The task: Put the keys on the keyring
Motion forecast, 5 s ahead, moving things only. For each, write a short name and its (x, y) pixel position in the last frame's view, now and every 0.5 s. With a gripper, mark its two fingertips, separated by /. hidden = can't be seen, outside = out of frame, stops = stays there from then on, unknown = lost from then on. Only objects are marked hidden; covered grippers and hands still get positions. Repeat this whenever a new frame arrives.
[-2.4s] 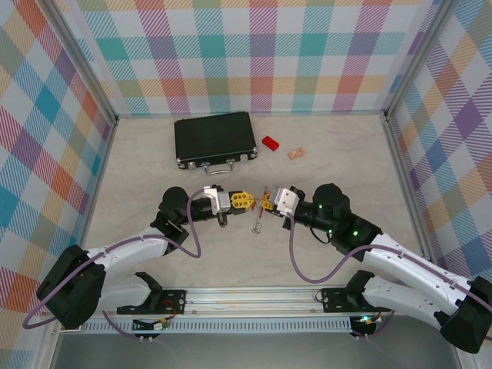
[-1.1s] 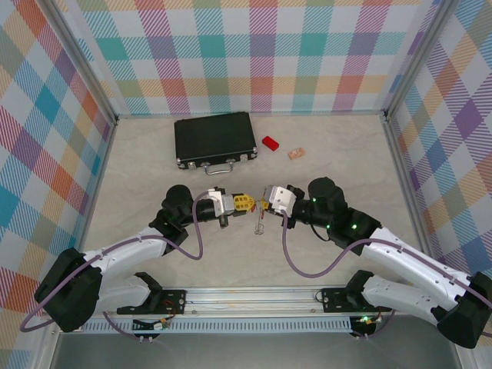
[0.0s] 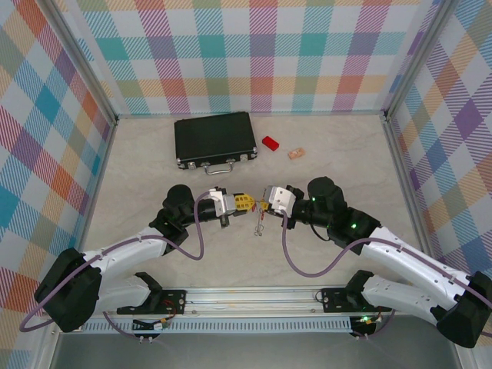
robot's left gripper: (255, 202)/(255, 202) (255, 202)/(255, 202) (255, 202)/(255, 202) (256, 202)/(256, 202) (256, 202)/(256, 202) (256, 196)/(256, 196) (259, 192)/(259, 192) (259, 193)/(259, 193) stops
robot's right gripper: (261, 203)/(261, 203) (260, 204)/(260, 204) (260, 204)/(260, 203) (260, 201)/(260, 201) (262, 198)/(262, 198) (265, 195)/(265, 195) (268, 193)/(268, 193) (267, 199)/(267, 199) stops

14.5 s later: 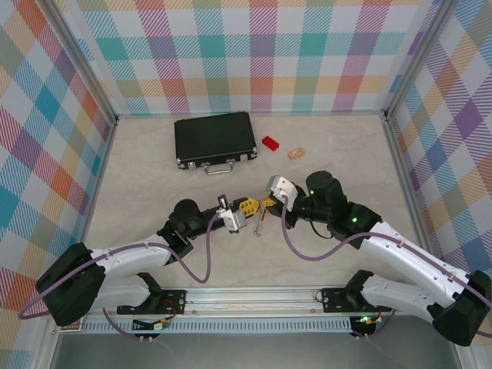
metal keyring with clips: (261, 214) (260, 216) (262, 212) (262, 213) (261, 214) (261, 214) (261, 214) (263, 211) (264, 210) (265, 204) (266, 198)
key with red head: (260, 204) (259, 203) (259, 203) (259, 204) (259, 204) (259, 205) (259, 206) (259, 204) (258, 199) (256, 196) (257, 195)
key with red tag: (264, 214) (261, 216) (264, 211) (265, 212) (265, 213) (265, 214) (262, 214) (263, 212) (267, 211) (272, 204) (268, 197)
robot's left gripper: (258, 203)/(258, 203) (257, 201)/(258, 201) (258, 201)/(258, 201) (258, 202)/(258, 202) (258, 202)/(258, 202) (258, 202)/(258, 202) (259, 205)/(259, 205) (258, 200)/(258, 200) (255, 193)/(255, 193) stops
robot's right gripper: (263, 202)/(263, 202) (263, 202)/(264, 202) (265, 201)/(265, 201) (264, 202)/(264, 202) (263, 203)/(263, 203) (263, 204)/(263, 204) (261, 203)/(261, 203) (264, 202)/(264, 202) (272, 194)/(272, 194) (273, 190)/(273, 190) (269, 185)/(269, 185)

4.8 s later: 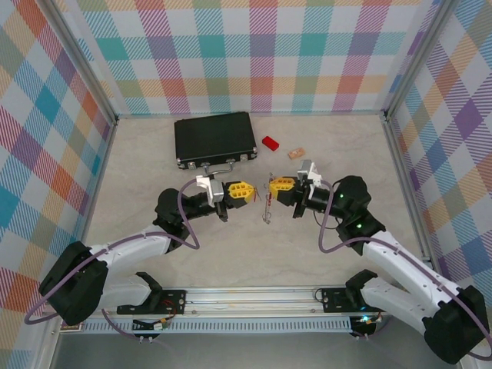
key with red tag: (270, 199) (265, 195) (261, 194) (259, 199) (259, 204) stops

